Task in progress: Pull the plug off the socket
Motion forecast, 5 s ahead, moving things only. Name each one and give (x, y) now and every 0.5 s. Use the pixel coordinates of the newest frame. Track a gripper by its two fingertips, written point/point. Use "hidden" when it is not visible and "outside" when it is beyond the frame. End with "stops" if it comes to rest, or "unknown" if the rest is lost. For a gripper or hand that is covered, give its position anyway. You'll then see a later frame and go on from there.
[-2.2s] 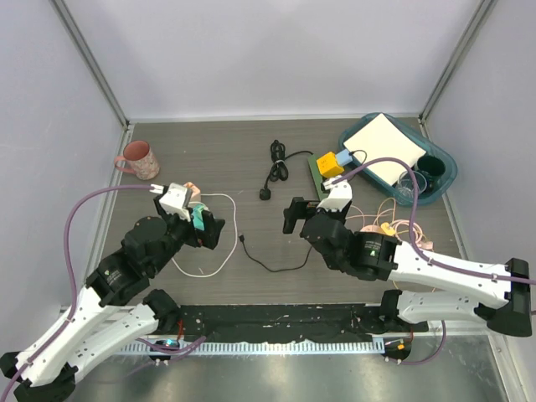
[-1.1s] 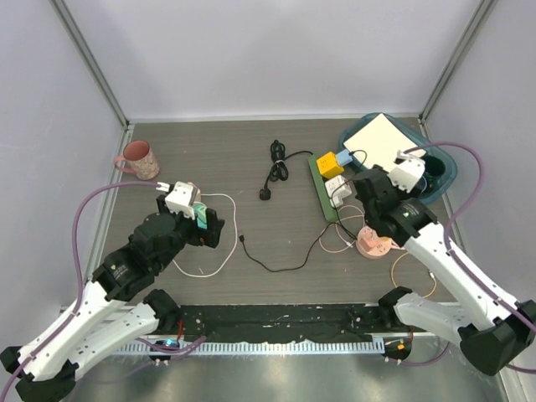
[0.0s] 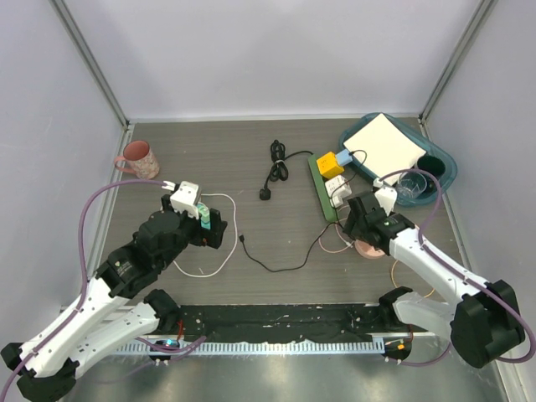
round pink socket: (370, 243) (356, 249) (342, 256) (324, 260) (312, 254) (306, 246) (305, 245) (302, 245) stops
robot's left gripper: (198, 212)/(228, 222) (198, 213)/(228, 223) (199, 214)/(228, 223) (239, 251)/(259, 250) (278, 263)/(298, 269) (294, 254)/(313, 260) (295, 255)/(312, 260) (298, 255)/(304, 257) stops
robot's right gripper: (350, 229)/(371, 236) (331, 240)/(347, 244) (334, 244)/(343, 246) (313, 251)/(321, 252) (300, 241)/(307, 244) stops

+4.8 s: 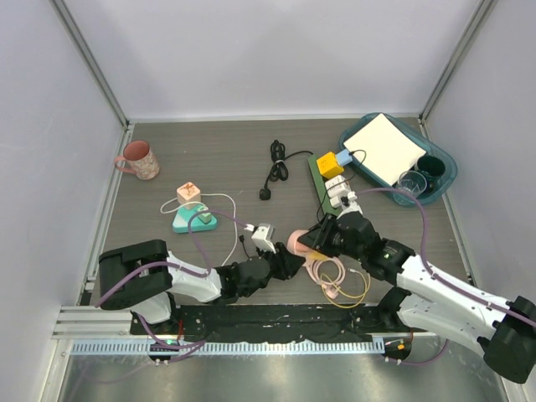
round pink socket: (300, 243) (300, 243) (301, 242) (305, 238) (302, 239) (296, 238) (282, 236) (260, 228) (250, 230) (247, 236) (248, 225)
pink charger plug: (305, 242) (304, 243) (306, 241) (309, 239) (306, 239) (306, 233) (306, 218) (336, 201) hidden (361, 238) (362, 241)
yellow charger plug: (316, 252) (315, 253) (317, 251) (320, 249) (318, 249) (312, 247) (298, 244) (277, 234) (265, 239) (262, 246) (264, 235)
robot's left gripper: (297, 256)/(303, 257) (297, 256)/(303, 257) (295, 257)/(301, 258) (302, 251)/(308, 252) (297, 253)/(303, 253) (287, 251)/(293, 250) (278, 249)/(284, 249) (256, 241)/(263, 241) (243, 245)/(250, 246) (241, 252)/(248, 254) (239, 243)/(247, 245)
robot's right gripper: (301, 239)/(307, 242) (301, 239)/(308, 242) (299, 242)/(305, 245) (305, 234)/(313, 237) (300, 238)/(307, 240) (298, 224)/(304, 227) (301, 219)/(308, 221) (342, 187)/(350, 190) (373, 208)/(380, 214) (362, 230)/(369, 235) (362, 228)/(378, 243)

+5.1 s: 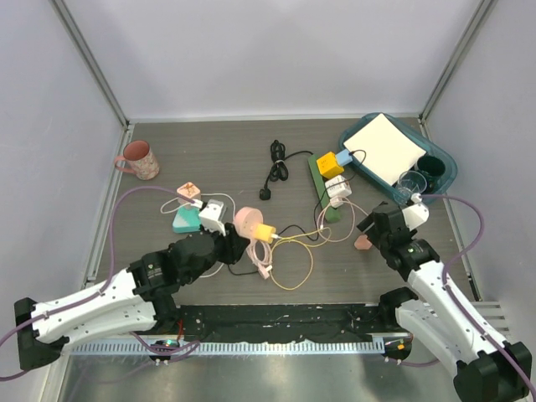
round pink socket: (248, 222) (255, 227) (257, 231) (256, 231) (255, 231) (254, 232) (256, 235) (256, 236) (257, 235) (260, 235) (264, 235)
yellow charger plug: (265, 232) (269, 238) (272, 242) (273, 240) (272, 239) (269, 240) (272, 240) (274, 240) (274, 240) (278, 240) (283, 239)
robot's left gripper: (241, 237)/(249, 239) (246, 244)/(254, 247) (255, 245)/(262, 247) (252, 245)/(258, 246) (251, 244)/(258, 245) (250, 246)/(257, 247) (245, 242)/(263, 243) (252, 242)/(259, 242) (252, 241)/(259, 241) (256, 240)/(263, 240) (258, 241)/(265, 241)
robot's right gripper: (364, 222)/(382, 238) (365, 218)/(380, 233) (313, 224)/(326, 231) (281, 246)/(298, 253) (271, 241)/(290, 245) (268, 241)/(273, 242) (269, 242)/(276, 243) (271, 242)/(277, 244) (270, 242)/(276, 243) (278, 239)/(284, 239) (278, 241)/(285, 242)

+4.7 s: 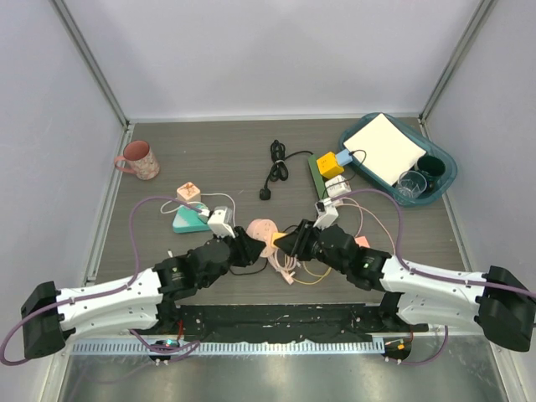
round pink socket: (261, 235) (266, 234) (259, 237) (252, 239) (253, 240) (261, 242) (279, 247) (288, 252) (283, 255) (279, 257) (279, 257)
pink charger plug: (362, 243) (362, 243) hidden hidden hidden hidden (359, 246) hidden hidden (379, 245) (379, 245)
yellow charger plug: (281, 240) (286, 239) (285, 239) (284, 239) (304, 228) (327, 215) hidden hidden (366, 235) stops
robot's left gripper: (256, 241)/(263, 241) (260, 240)/(267, 240) (261, 243)/(268, 242) (258, 242)/(265, 242) (245, 244)/(253, 244) (255, 246)/(262, 246) (275, 250)/(282, 251) (285, 255)/(294, 257) (267, 244)/(292, 247) (245, 239)/(271, 241) (214, 238)/(241, 235)
robot's right gripper: (276, 242)/(282, 242) (281, 240)/(287, 241) (282, 243)/(288, 243) (284, 243)/(291, 243) (286, 237)/(293, 237) (335, 217)/(343, 220) (350, 234)/(357, 238) (361, 233)/(367, 239) (362, 227)/(376, 239) (367, 209)/(388, 228) (336, 205)/(357, 216)

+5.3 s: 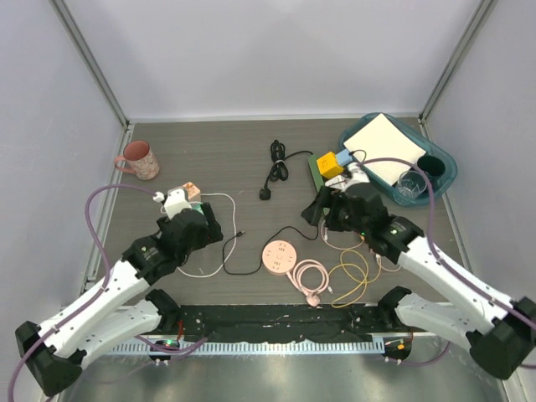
teal triangular socket: (193, 219) (193, 219) (193, 219) (197, 218) (202, 217) (209, 218) (214, 221) (212, 223) (208, 226) (206, 229) (208, 231)
green charger plug: hidden (204, 214) (204, 214) hidden hidden hidden (229, 220) (226, 223) (222, 226) (220, 229) (222, 232)
peach cube adapter: (188, 193) (188, 193) (188, 193) (195, 193) (203, 193) (212, 194) (218, 197) (218, 201) (215, 204) (213, 206) (216, 208)
robot's left gripper: (191, 234)/(219, 225) (166, 238)/(186, 221) (161, 247)/(174, 226) (161, 252)/(173, 231) (170, 252)/(183, 231) (184, 249)/(197, 229) (195, 238)/(208, 221) (196, 241)/(206, 224) (200, 233)/(205, 223) (199, 233)/(203, 227) (201, 237)/(205, 231)
robot's right gripper: (302, 214)/(324, 217) (237, 218)/(259, 214) (201, 216)/(221, 211) (200, 216)/(208, 213) (203, 215)/(211, 213) (221, 217)/(229, 216) (225, 220)/(232, 219) (221, 222)/(227, 222) (216, 227)/(223, 227) (216, 228)/(223, 229) (219, 232)/(225, 233)

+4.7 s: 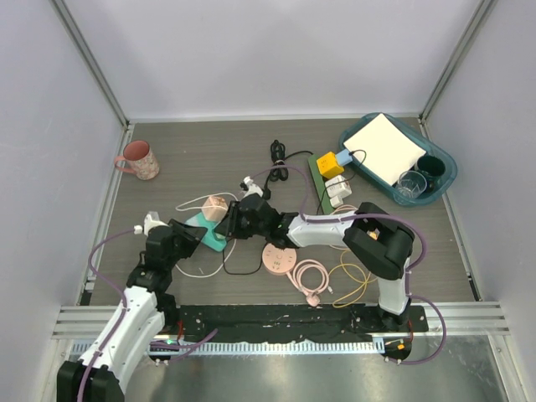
teal triangular socket: (207, 230) (210, 231) (211, 230) (204, 229) (201, 229) (205, 233) (206, 238) (204, 242) (208, 243) (211, 239) (211, 238)
green charger plug: (220, 231) (223, 233) (225, 232) (226, 222) (244, 210) (274, 186) (275, 205) (269, 224) stops
peach cube adapter: (214, 208) (218, 209) (220, 208) (211, 207) (207, 208) (215, 212) (218, 217) (217, 222) (222, 223) (226, 219) (226, 217)
robot's left gripper: (200, 235)/(204, 229) (202, 236)/(206, 230) (204, 235)/(208, 229) (197, 234)/(202, 229) (193, 232)/(198, 226) (199, 235)/(204, 230) (201, 241)/(206, 236) (198, 246)/(203, 241) (202, 245)/(207, 240) (205, 242)/(210, 237) (205, 242)/(210, 238)
robot's right gripper: (217, 230)/(224, 230) (220, 231)/(227, 232) (222, 230)/(229, 231) (222, 221)/(229, 222) (235, 214)/(243, 214) (276, 170)/(284, 171) (282, 216)/(289, 216) (262, 218)/(276, 220) (271, 203)/(291, 205) (216, 213)/(241, 214) (216, 215)/(240, 217)

